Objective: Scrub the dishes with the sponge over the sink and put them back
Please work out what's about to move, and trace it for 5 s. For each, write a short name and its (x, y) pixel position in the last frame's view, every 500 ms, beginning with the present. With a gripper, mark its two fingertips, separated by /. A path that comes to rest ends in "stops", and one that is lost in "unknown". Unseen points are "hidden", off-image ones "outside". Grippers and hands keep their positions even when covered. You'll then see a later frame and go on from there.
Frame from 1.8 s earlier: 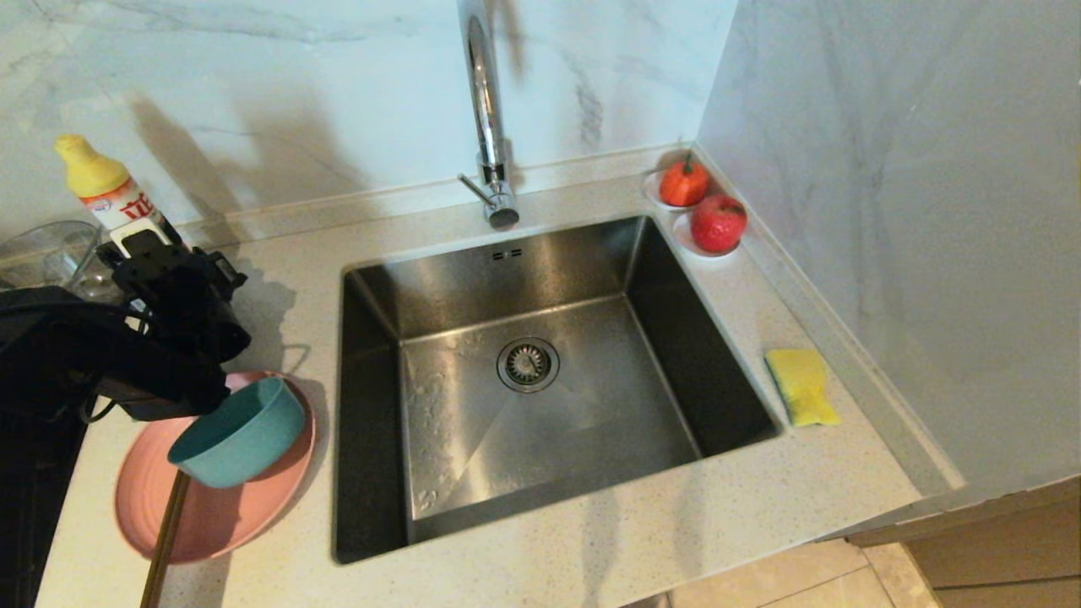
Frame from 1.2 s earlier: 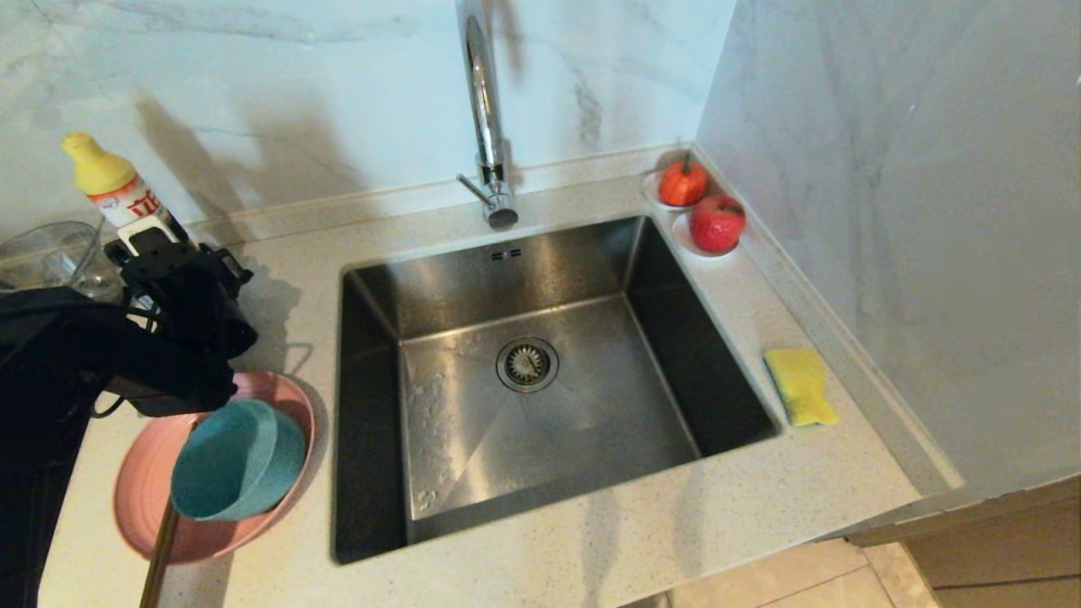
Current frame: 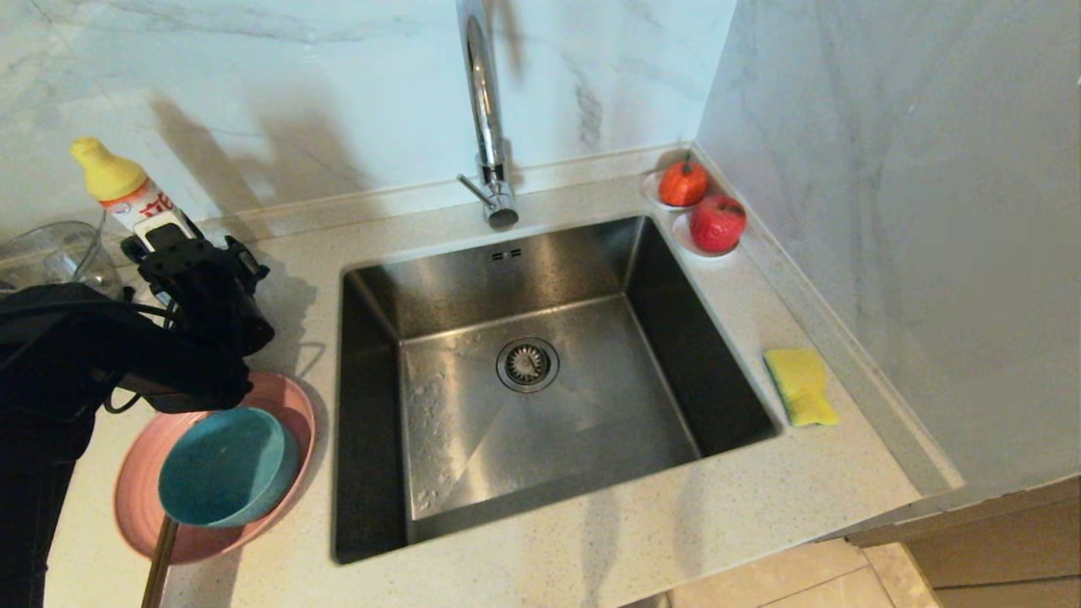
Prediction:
robot's left gripper: (166, 254)/(228, 228) (131, 223)/(211, 190) (36, 133)/(145, 96) outside outside (51, 222)/(53, 222) (313, 220)/(314, 219) (416, 195)/(417, 194) (444, 184)/(445, 184) (453, 178)/(454, 178) (456, 165)/(456, 164)

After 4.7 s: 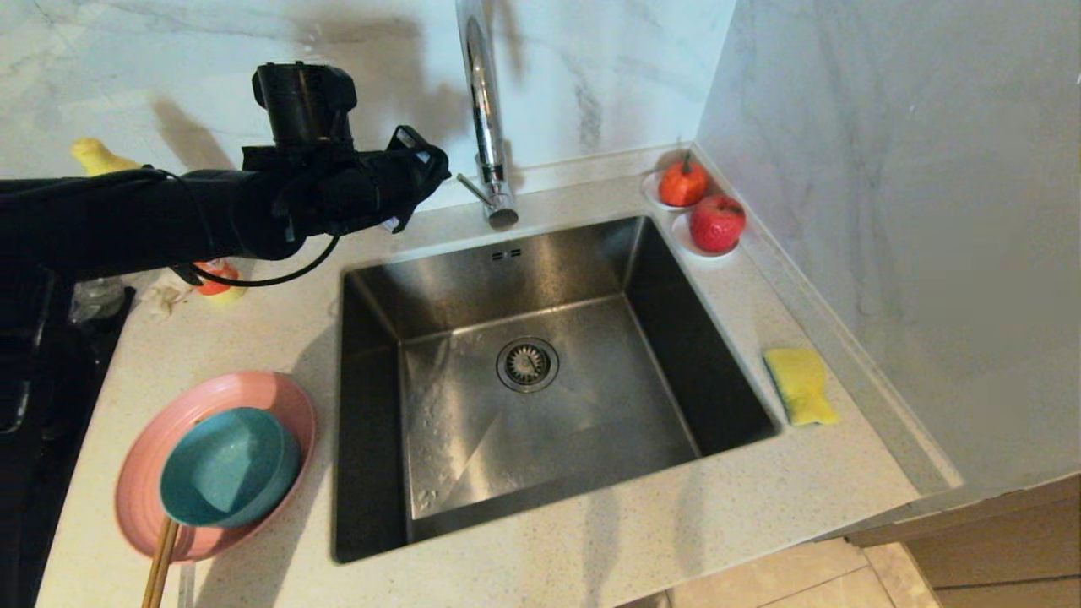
robot's left gripper: (454, 165)/(455, 165) (457, 160)/(458, 159) (461, 156)/(462, 155) (466, 163)/(467, 163) (475, 169)/(476, 168) (478, 164)/(479, 163) (485, 176)/(485, 176) (484, 194)/(485, 193) (479, 167)/(479, 166) (425, 113)/(426, 113) (306, 27)/(307, 26)

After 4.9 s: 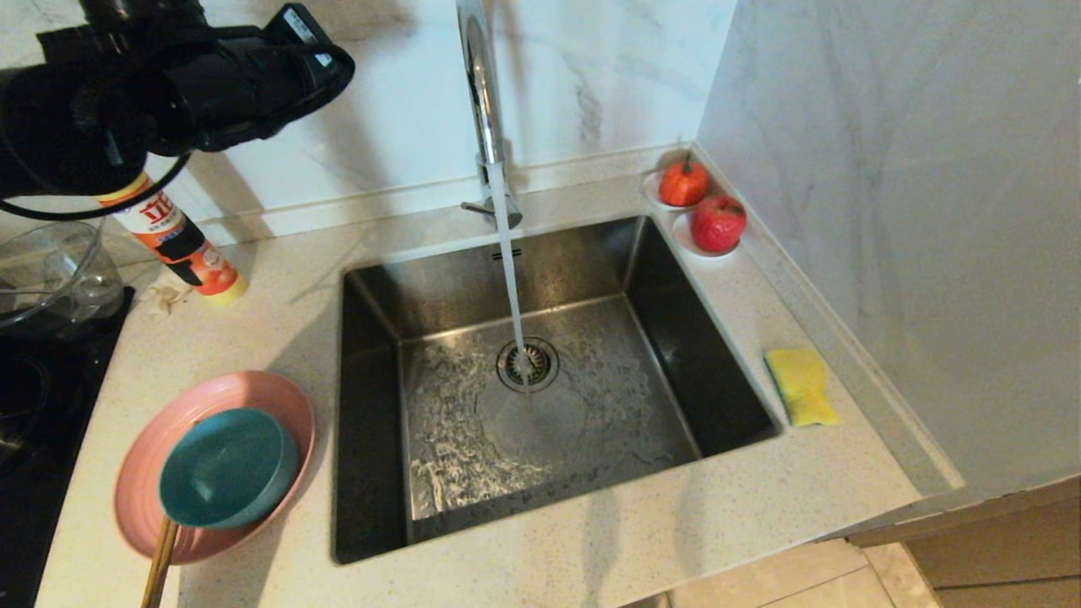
robot's left gripper: (346, 50)/(347, 49) (161, 35)/(163, 35) outside outside outside outside outside outside outside outside outside

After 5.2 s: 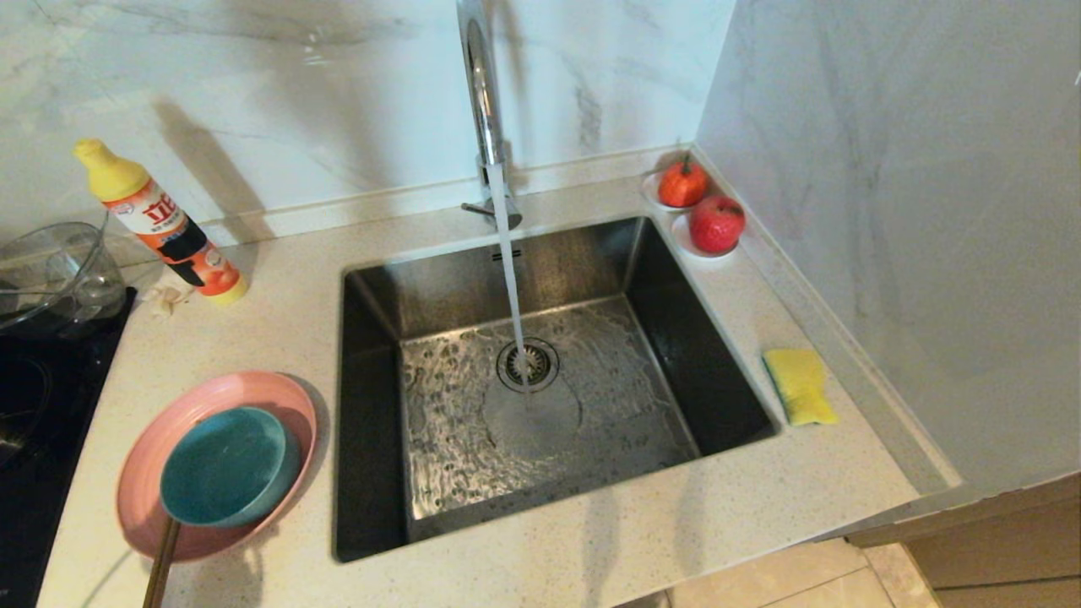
robot's left gripper: outside outside outside outside outside outside outside outside outside/(226, 600) outside/(236, 566) outside/(246, 558)

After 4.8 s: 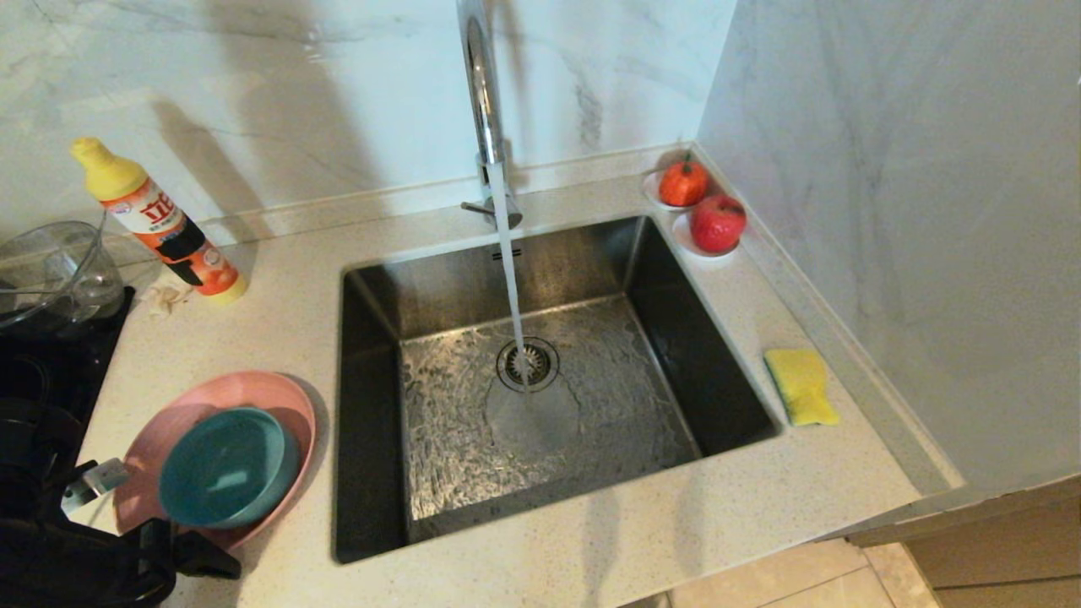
pair of wooden chopsticks: (172, 517) (172, 517) (176, 518) (165, 520) (123, 500) (46, 453) (4, 353) (103, 205) (237, 249) (374, 343) (436, 366)
robot's left gripper: outside/(242, 560) outside/(248, 556) (170, 604)/(216, 578) (187, 588)/(198, 582) (154, 577)/(166, 571) (92, 550)/(105, 543) (43, 382)/(54, 377) (155, 264)/(163, 260) (339, 341)/(347, 341) (399, 418)/(406, 420) (450, 437)/(457, 440)

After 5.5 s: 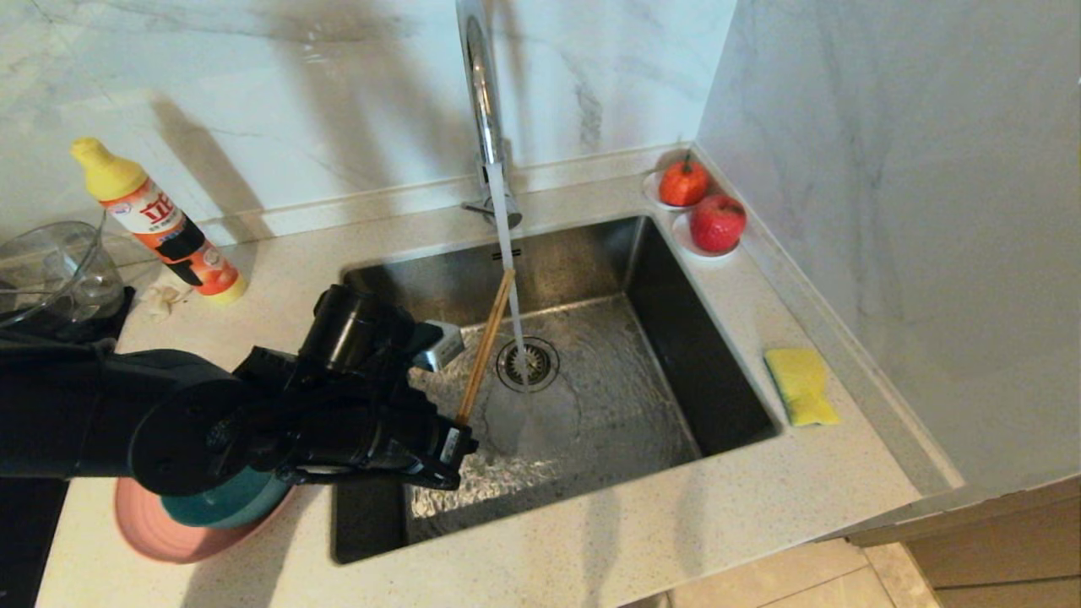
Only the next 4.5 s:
pair of wooden chopsticks: (476, 372) (479, 362) (488, 350) (493, 343) (497, 337) (496, 330) (411, 313) (319, 298) (256, 293) (245, 297)
robot's left gripper: (475, 433)/(482, 436) (483, 414)/(490, 416) (496, 395)/(503, 397) (508, 370)/(515, 372) (513, 361)/(519, 362) (510, 369)/(517, 371) (445, 378)/(453, 379) (344, 344)/(353, 343) (295, 344)/(306, 342) (288, 353)/(299, 351)

